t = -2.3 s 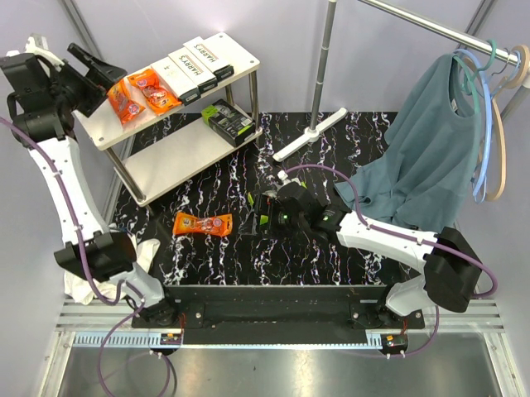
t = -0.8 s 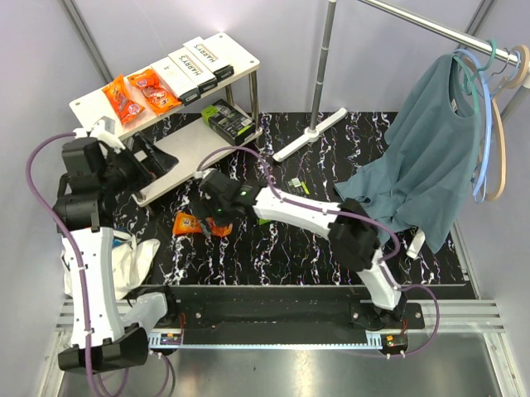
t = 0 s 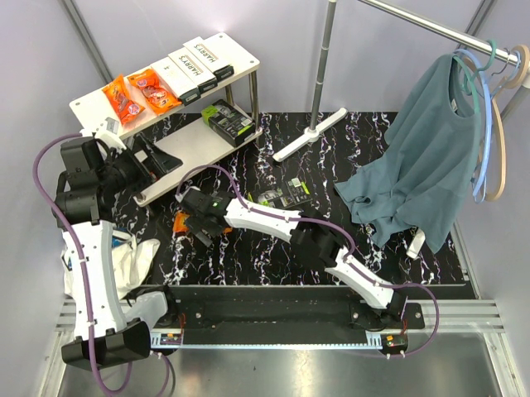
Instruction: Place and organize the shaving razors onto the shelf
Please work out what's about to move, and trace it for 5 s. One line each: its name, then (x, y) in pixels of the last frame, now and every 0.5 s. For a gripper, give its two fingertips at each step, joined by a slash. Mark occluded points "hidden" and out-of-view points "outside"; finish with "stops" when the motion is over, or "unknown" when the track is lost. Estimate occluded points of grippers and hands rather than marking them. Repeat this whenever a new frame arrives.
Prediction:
orange razor pack: (202, 224) (201, 225) (209, 229) (226, 217) (246, 200) (260, 187) (256, 184) (254, 179) (242, 162) (204, 120) (148, 81)
robot's left gripper: (159, 175)/(180, 160) (162, 179)/(183, 164) (171, 176)/(192, 167) (191, 180)/(209, 184) (222, 180)/(231, 191) (251, 192)/(259, 203) (261, 193)/(261, 193) (259, 190)/(259, 191) (247, 169)/(249, 170) (208, 128)/(209, 129) (161, 85)/(162, 85)
robot's right gripper: (211, 239)/(228, 221) (218, 226)/(218, 226) (229, 232)/(229, 232) (244, 231)/(244, 231) (258, 221)/(258, 221) (254, 215)/(254, 215) (255, 215)/(255, 215) (259, 213)/(264, 218) (263, 217)/(270, 221) (265, 220)/(272, 225) (265, 225)/(274, 231)

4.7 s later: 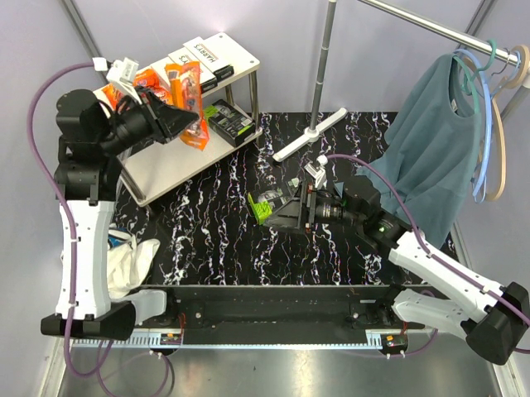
orange razor pack: (188, 104) (125, 67) (101, 87) (97, 102) (97, 108) stops
robot's left gripper: (196, 113)/(197, 113) (138, 76)/(139, 75) (101, 88)/(101, 86) (98, 101)/(98, 97) (105, 110)/(105, 96) (99, 113)/(103, 87) (95, 123)/(103, 96) (90, 121)/(104, 95) (147, 141)/(169, 128) (223, 208)/(248, 206) (230, 203)/(256, 203)
robot's right gripper: (265, 222)/(272, 227) (265, 226)/(274, 232) (263, 234)/(273, 242) (262, 235)/(272, 245) (263, 236)/(272, 246) (264, 238)/(273, 247) (265, 237)/(273, 247) (268, 238)/(275, 247) (270, 243)/(281, 252) (271, 243)/(285, 254) (281, 234)/(300, 247)

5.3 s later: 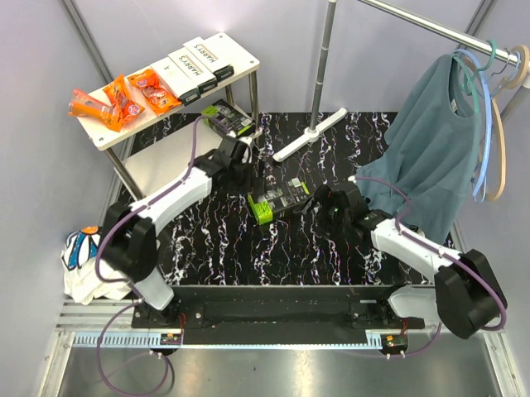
black and green razor box: (279, 201) (279, 202) (278, 208) (279, 218) (275, 216) (271, 249) (277, 275) (277, 278) (271, 279) (273, 276) (276, 273)
robot's left gripper: (240, 191)/(265, 192) (252, 182)/(276, 183) (256, 212)/(279, 212) (256, 225)/(279, 223) (263, 212)/(283, 206) (260, 241)/(278, 237) (257, 279)/(274, 275) (249, 290)/(268, 284) (255, 296)/(276, 291) (261, 292)/(277, 287) (259, 284)/(272, 281)
robot's right gripper: (296, 211)/(313, 228) (288, 205)/(301, 222) (285, 206)/(298, 224) (285, 207)/(297, 224) (283, 207)/(291, 221) (275, 238)/(287, 248) (278, 257)/(292, 268) (284, 270)/(299, 281) (277, 278)/(287, 284) (282, 277)/(289, 282) (283, 276)/(291, 282)

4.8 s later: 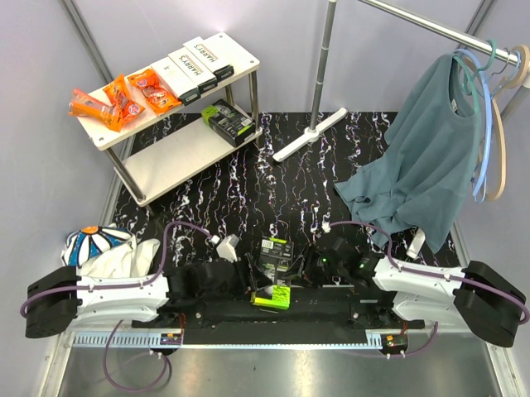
black and green razor box: (273, 273) (280, 272) (280, 273) (277, 255) (263, 217) (255, 204) (240, 187) (222, 164) (217, 159) (211, 152) (207, 151)
robot's left gripper: (258, 285)/(271, 281) (264, 280)/(275, 278) (263, 277)/(274, 276) (262, 265)/(273, 264) (245, 223)/(253, 216) (245, 220)/(249, 211) (228, 206)/(232, 196) (214, 175)/(218, 164) (208, 170)/(212, 159) (203, 164)/(207, 153) (202, 161)/(206, 150)
robot's right gripper: (283, 276)/(290, 281) (281, 269)/(296, 282) (293, 262)/(308, 276) (297, 263)/(312, 277) (292, 260)/(307, 273) (267, 234)/(278, 243) (267, 225)/(275, 234) (274, 229)/(282, 237) stops

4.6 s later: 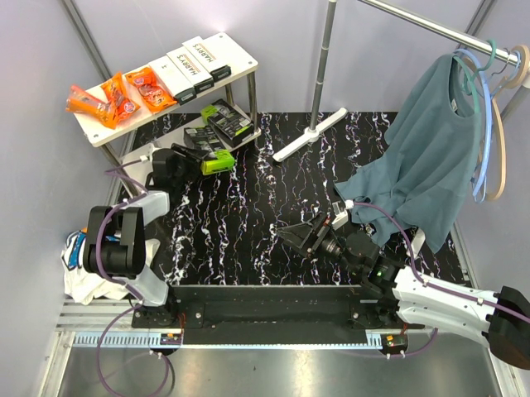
black and green razor box: (209, 150) (207, 151) (205, 152) (205, 152) (205, 152) (205, 152) (205, 150) (205, 149) (204, 146) (202, 144) (201, 142)
robot's left gripper: (202, 163)/(206, 152) (202, 161)/(207, 149) (197, 174)/(206, 153) (185, 176)/(197, 156) (202, 189)/(214, 184) (230, 194)/(231, 194) (228, 190)/(228, 190) (218, 177)/(218, 177) (212, 174)/(212, 174) stops
robot's right gripper: (277, 230)/(284, 239) (277, 230)/(284, 239) (278, 231)/(285, 240) (278, 232)/(285, 240) (281, 233)/(288, 242) (288, 234)/(294, 242) (290, 235)/(296, 243) stops

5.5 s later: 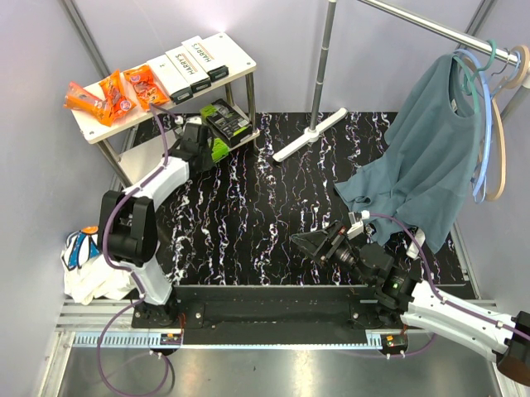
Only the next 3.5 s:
robot's left gripper: (205, 164)/(205, 164) (206, 166)/(206, 166) (232, 168)/(232, 168) (219, 157)/(219, 157) (219, 156)/(219, 156) (254, 167)/(254, 167) (234, 180)/(259, 188) (203, 181)/(233, 183)
robot's right gripper: (292, 237)/(299, 245) (291, 237)/(298, 246) (292, 238)/(299, 247) (294, 238)/(300, 246) (294, 239)/(300, 248) (294, 240)/(301, 249) (303, 239)/(311, 247) (313, 233)/(333, 241)

